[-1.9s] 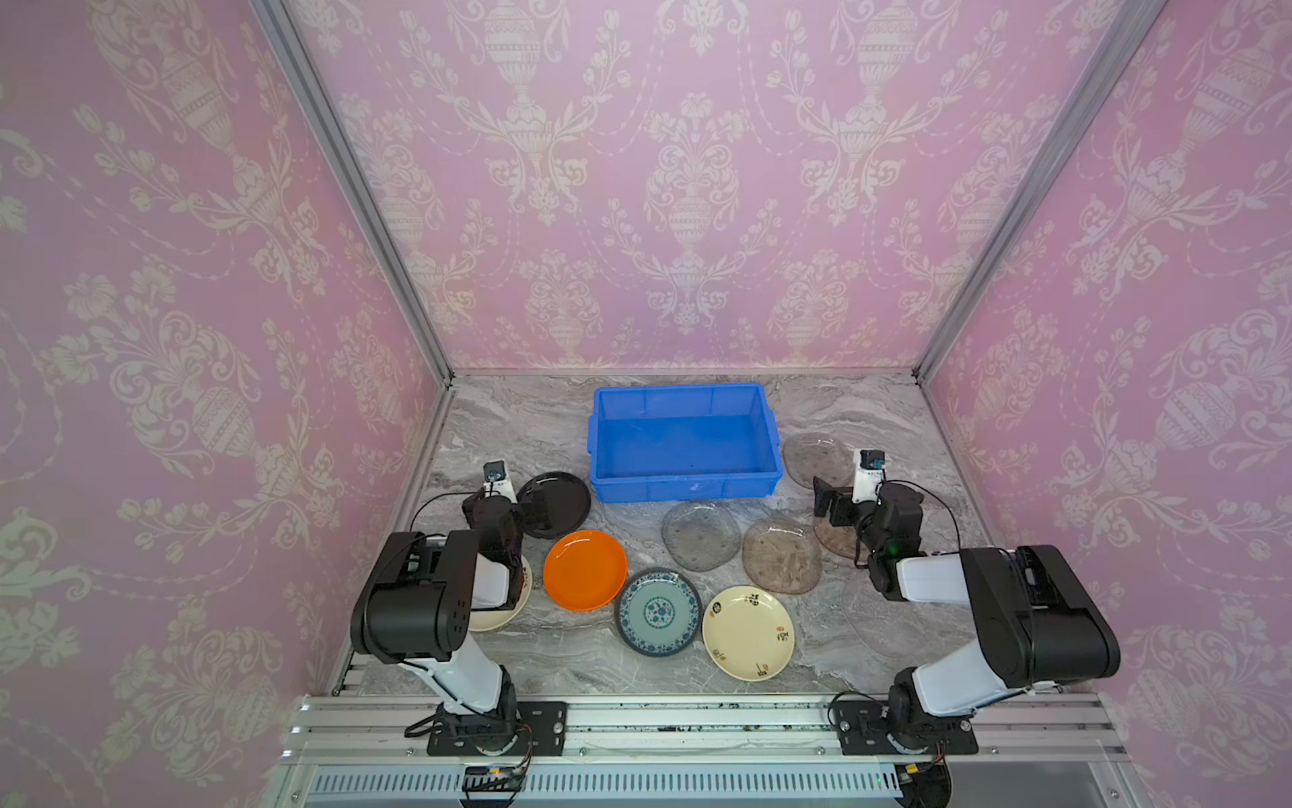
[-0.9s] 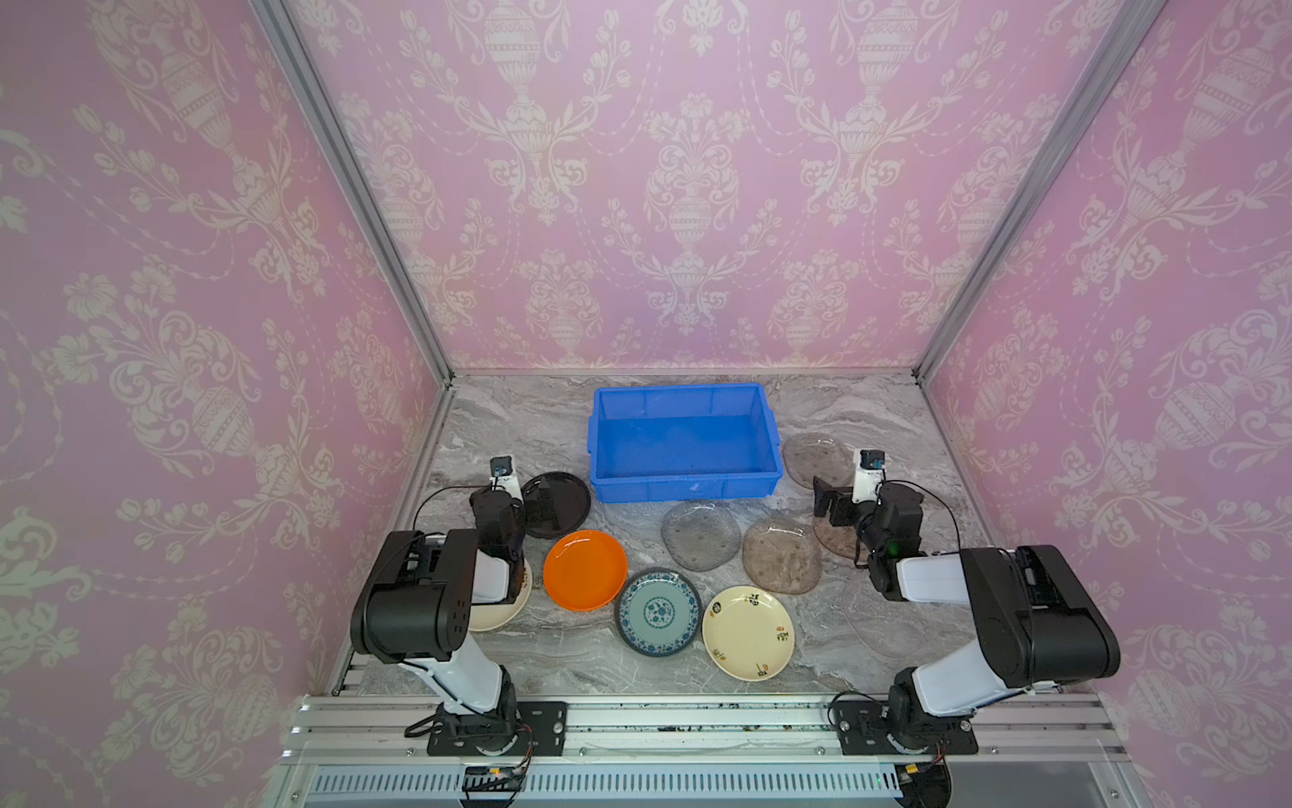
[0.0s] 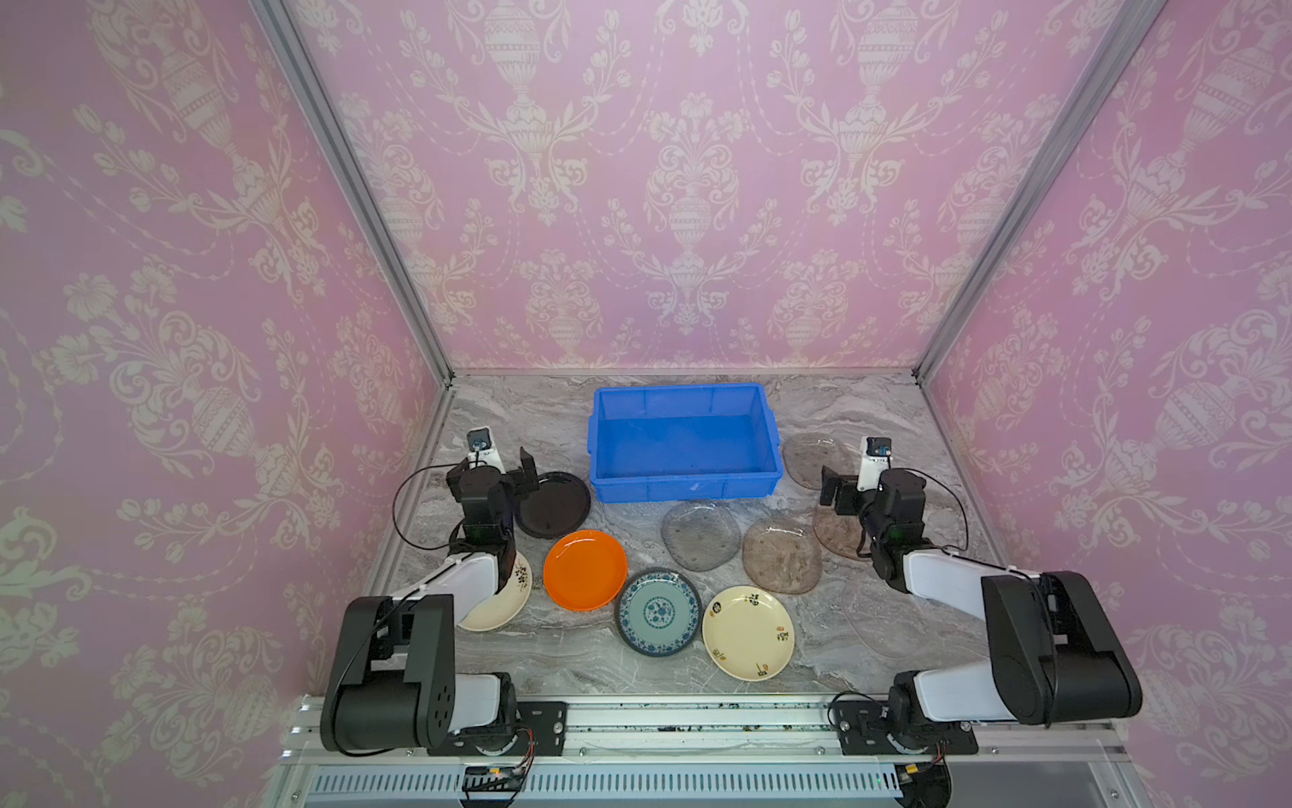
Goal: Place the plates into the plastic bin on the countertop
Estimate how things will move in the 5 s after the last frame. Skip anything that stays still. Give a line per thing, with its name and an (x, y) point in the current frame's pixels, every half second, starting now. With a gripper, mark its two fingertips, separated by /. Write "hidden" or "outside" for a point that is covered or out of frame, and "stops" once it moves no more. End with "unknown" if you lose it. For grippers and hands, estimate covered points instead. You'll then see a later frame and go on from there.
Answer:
smoky translucent plate: (818, 461) (818, 461) (818, 461) (818, 461) (818, 461) (817, 460) (819, 454) (835, 433) (772, 394) (711, 405) (688, 410)
robot's left gripper: (470, 461)/(522, 452) (478, 405)/(529, 389) (585, 380)/(625, 372) (612, 399)/(646, 389) (619, 397)/(651, 387) (623, 399)/(653, 388) (623, 401)/(653, 390) (627, 402)/(658, 391) (652, 396)/(679, 387) (659, 405)/(678, 396) (661, 414)/(667, 411)
robot's right gripper: (824, 469)/(872, 470) (846, 397)/(896, 409) (854, 422)/(872, 433) (855, 444)/(868, 452) (850, 463)/(861, 470) (847, 466)/(855, 472) (846, 469)/(849, 472) (857, 461)/(857, 461) (817, 388)/(818, 388) (739, 419)/(739, 419) (722, 412)/(722, 412)

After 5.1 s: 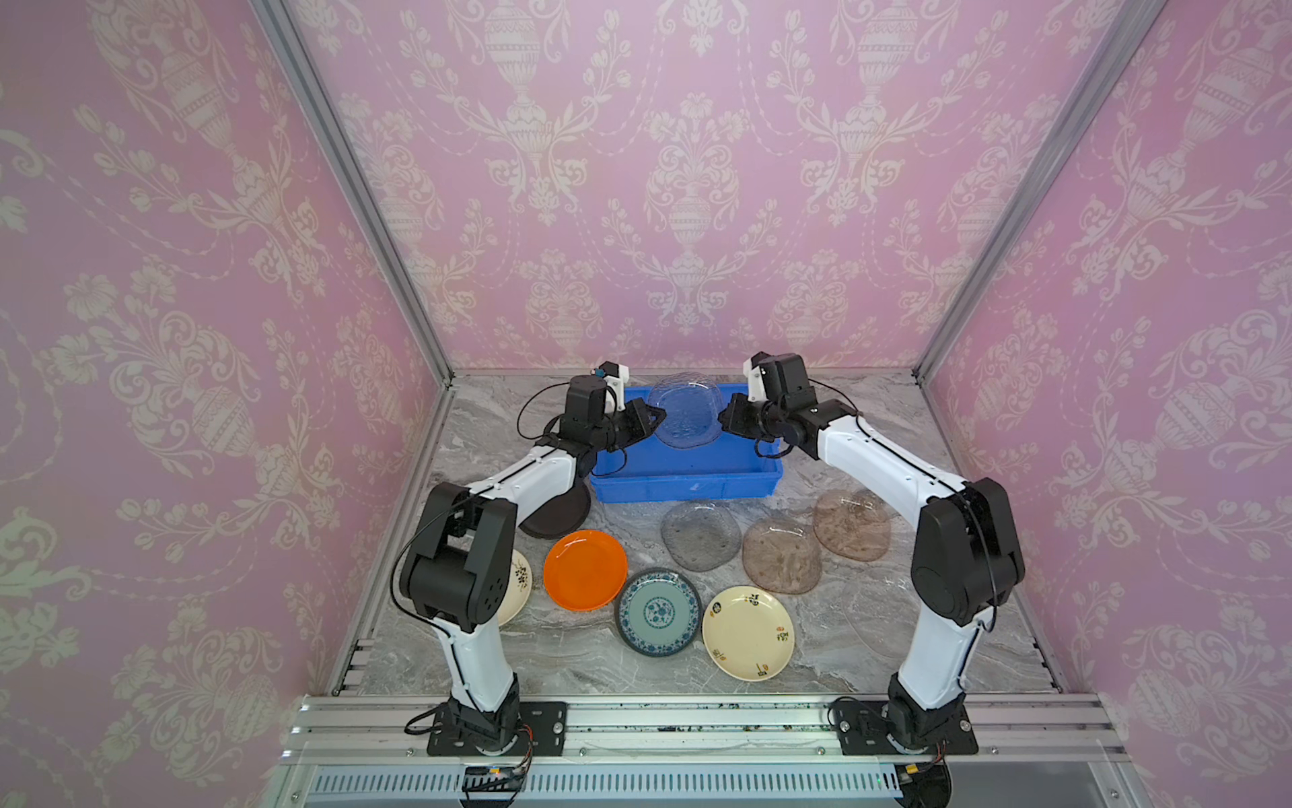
smoky translucent plate: (684, 410) (676, 419) (663, 426) (649, 431) (643, 440) stops
robot's left gripper: (662, 415)/(665, 414) (655, 422)/(657, 421) (638, 427)/(657, 416) (582, 400)/(625, 387) (568, 406)/(613, 394) (569, 411)/(614, 399) (571, 415)/(616, 403) (571, 416)/(615, 403) (624, 447)/(664, 439) (647, 544)/(689, 546) (667, 555)/(707, 561)
robot's right gripper: (720, 416)/(721, 417) (704, 413)/(713, 415) (698, 411)/(698, 411) (684, 422)/(684, 422) (675, 437)/(676, 438) (672, 442)/(672, 442) (664, 437)/(673, 441) (672, 425)/(688, 432) (746, 384)/(762, 389) (781, 561)/(794, 563) (803, 641)/(816, 646)

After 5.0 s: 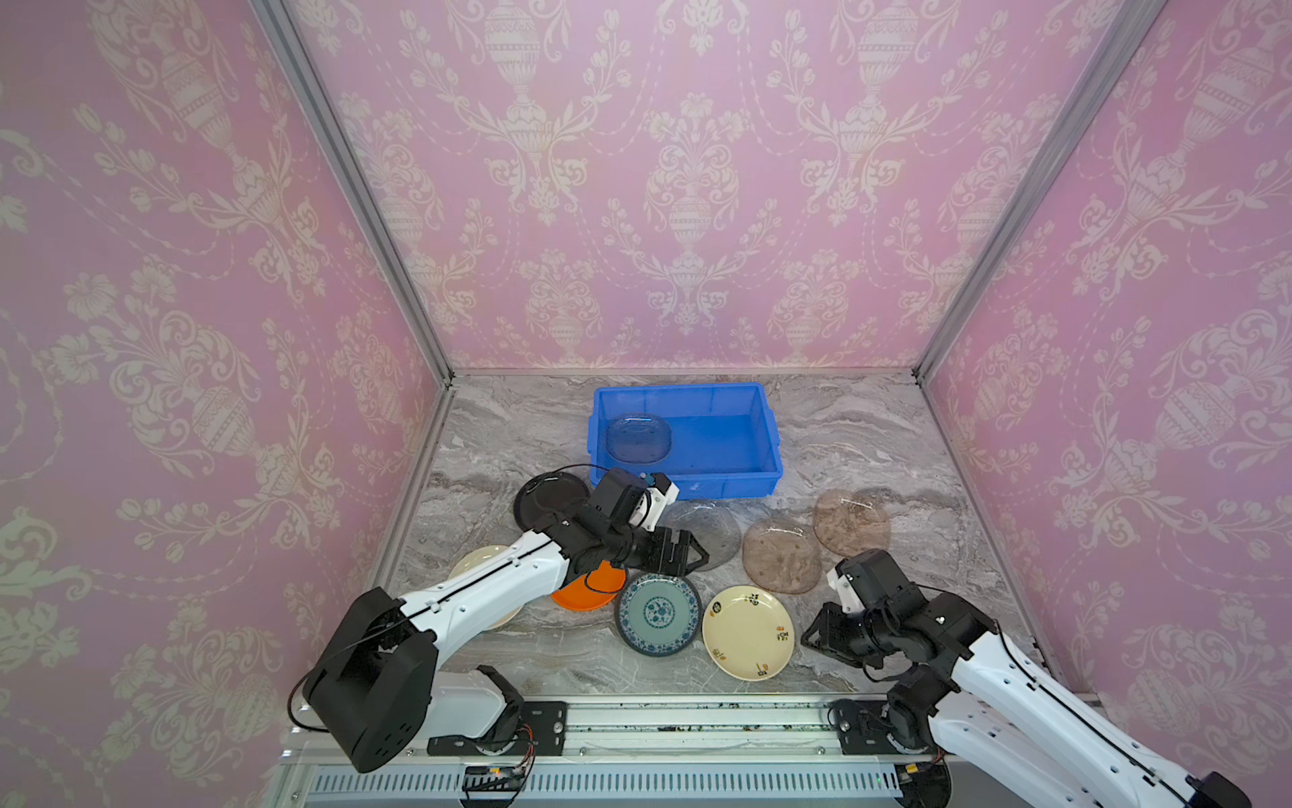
cream floral plate: (747, 632) (747, 632) (747, 632) (750, 637) (746, 579) (726, 501) (709, 424) (701, 414) (708, 415) (722, 419) (719, 425)
robot's left gripper: (667, 555)/(707, 561) (670, 555)/(709, 560) (671, 557)/(710, 561) (671, 558)/(710, 562) (687, 518)/(724, 524) (652, 420)/(687, 417) (655, 405)/(676, 401) (666, 404)/(670, 403) (677, 407)/(679, 406) (690, 412)/(692, 412) (690, 420)/(692, 419)
robot's right gripper: (803, 641)/(816, 646) (789, 638)/(802, 645) (783, 637)/(790, 641) (786, 642)/(788, 642) (794, 596)/(796, 597) (765, 473)/(766, 473) (741, 436)/(742, 436) (733, 425)/(734, 425) (762, 416)/(779, 429) (793, 405)/(809, 420) (791, 413)/(806, 427)

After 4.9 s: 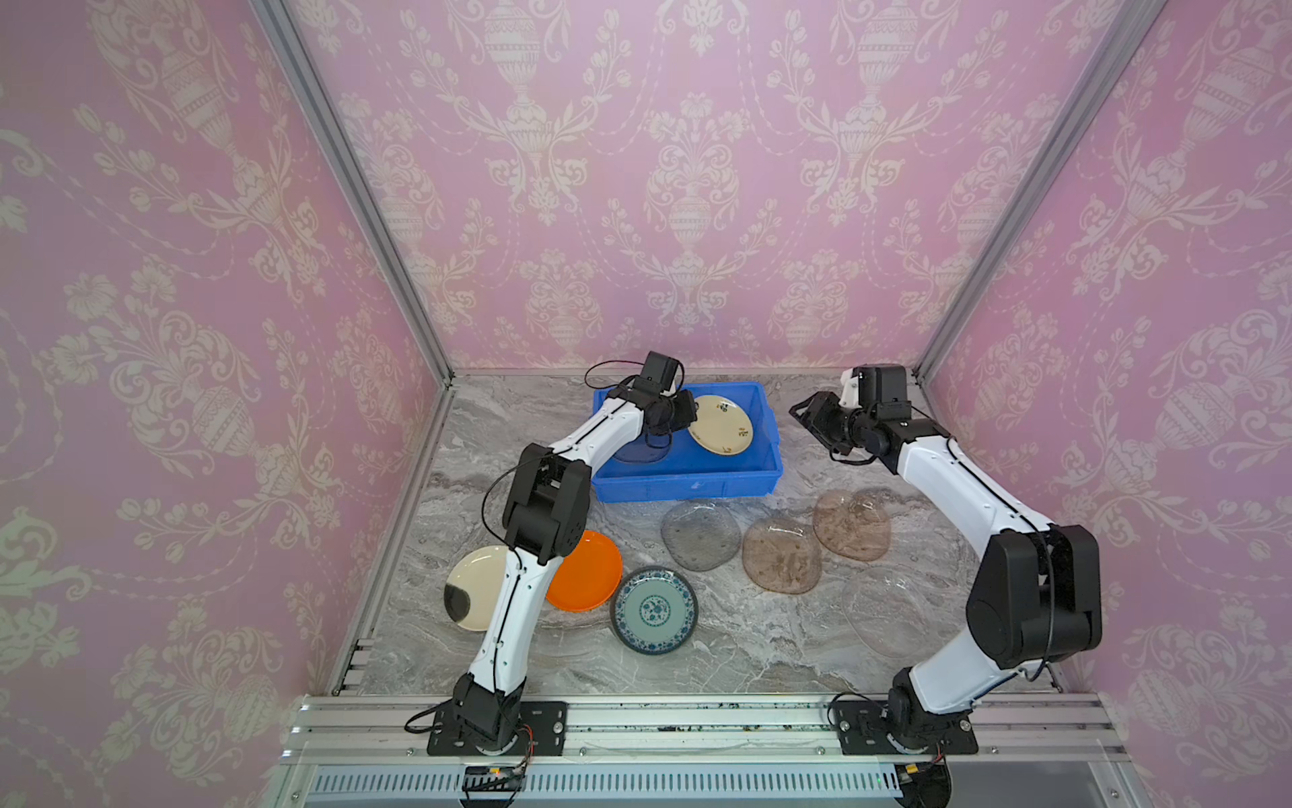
robot's left gripper: (689, 417)/(691, 416) (690, 422)/(692, 421) (688, 424)/(693, 423) (686, 422)/(695, 420) (663, 413)/(704, 408) (708, 398)/(755, 405) (766, 509)/(802, 527) (807, 541)/(835, 558) (818, 551)/(846, 568) (841, 565)/(868, 578) (837, 583)/(859, 594)
robot's right gripper: (792, 410)/(807, 425) (788, 418)/(803, 432) (787, 416)/(802, 431) (785, 419)/(800, 433) (789, 422)/(805, 435) (844, 437)/(864, 451) (874, 483)/(890, 501) (890, 478)/(902, 496) (889, 485)/(901, 503) (901, 486)/(913, 504) (905, 483)/(916, 501)

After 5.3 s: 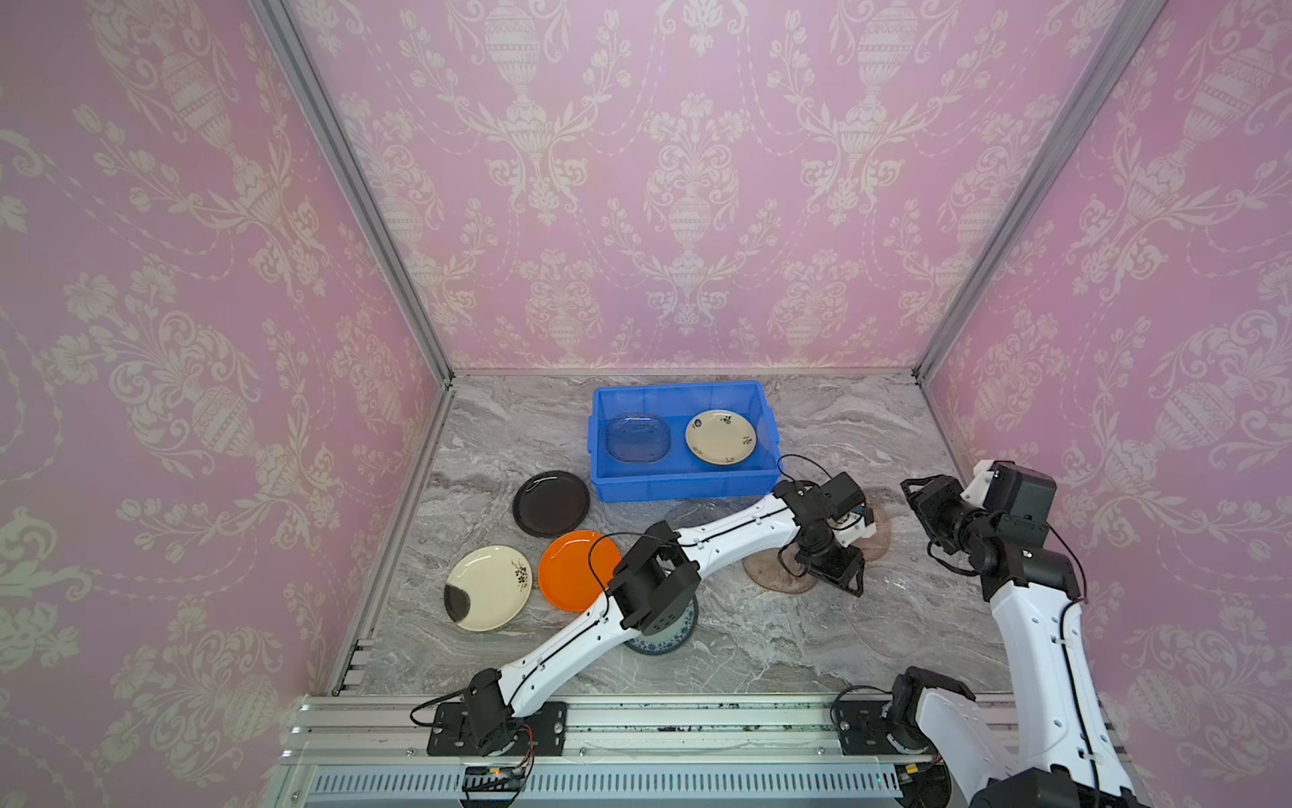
clear glass plate: (894, 610) (894, 610) (894, 610) (894, 600) (868, 555) (793, 478) (715, 411) (702, 405) (697, 401) (674, 397) (652, 417)
robot's left gripper: (841, 584)/(859, 593) (844, 587)/(858, 593) (845, 590)/(852, 593) (844, 587)/(845, 588) (849, 529)/(851, 530) (737, 463)/(739, 463) (674, 413)/(676, 412) (667, 416)/(669, 415) (667, 408)/(669, 407) (579, 425)/(620, 402) (559, 420)/(599, 399)
robot's right gripper: (905, 483)/(916, 501) (905, 483)/(916, 501) (904, 484)/(915, 502) (902, 476)/(913, 494) (922, 416)/(932, 433) (862, 375)/(877, 394) (765, 394)/(777, 404) (736, 391)/(746, 400) (734, 400)/(734, 400) (709, 393)/(709, 393) (681, 416)/(681, 416)

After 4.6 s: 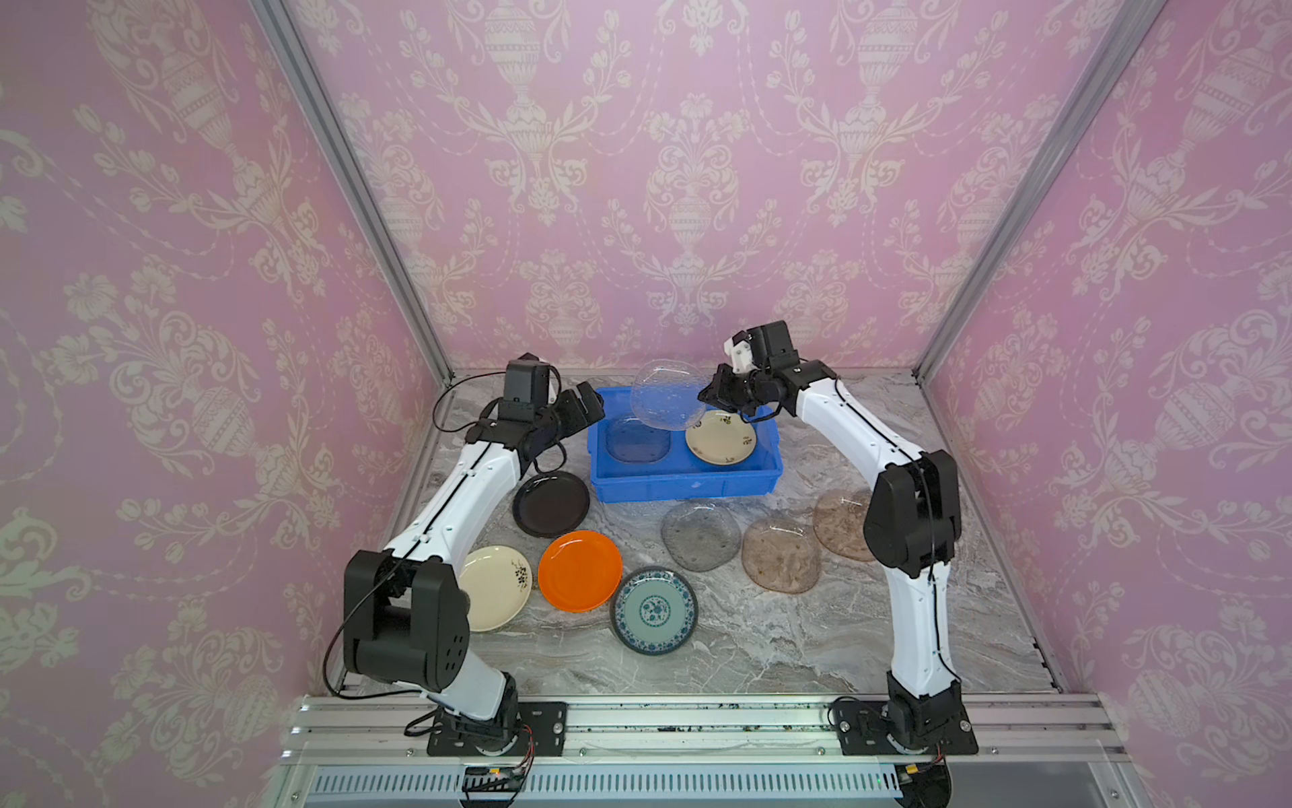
clear glass plate: (666, 398) (648, 422) (643, 430) (639, 435) (638, 436) (639, 436) (641, 436) (643, 438) (644, 438) (644, 438) hidden
robot's left gripper: (562, 424)/(603, 401) (560, 421)/(600, 401) (563, 423)/(603, 402) (565, 428)/(604, 407) (570, 428)/(607, 407) (574, 433)/(611, 412) (582, 434)/(619, 414) (596, 425)/(634, 408) (597, 424)/(635, 408) (597, 425)/(636, 409) (679, 425)/(719, 426)
robot's right gripper: (700, 396)/(700, 396) (680, 420)/(680, 420) (668, 431)/(669, 431) (664, 430)/(669, 432) (665, 429)/(672, 432) (664, 432)/(671, 435) (670, 442)/(677, 445) (671, 410)/(680, 413) (680, 426)/(688, 428) (677, 442)/(685, 445) (739, 390)/(747, 394)

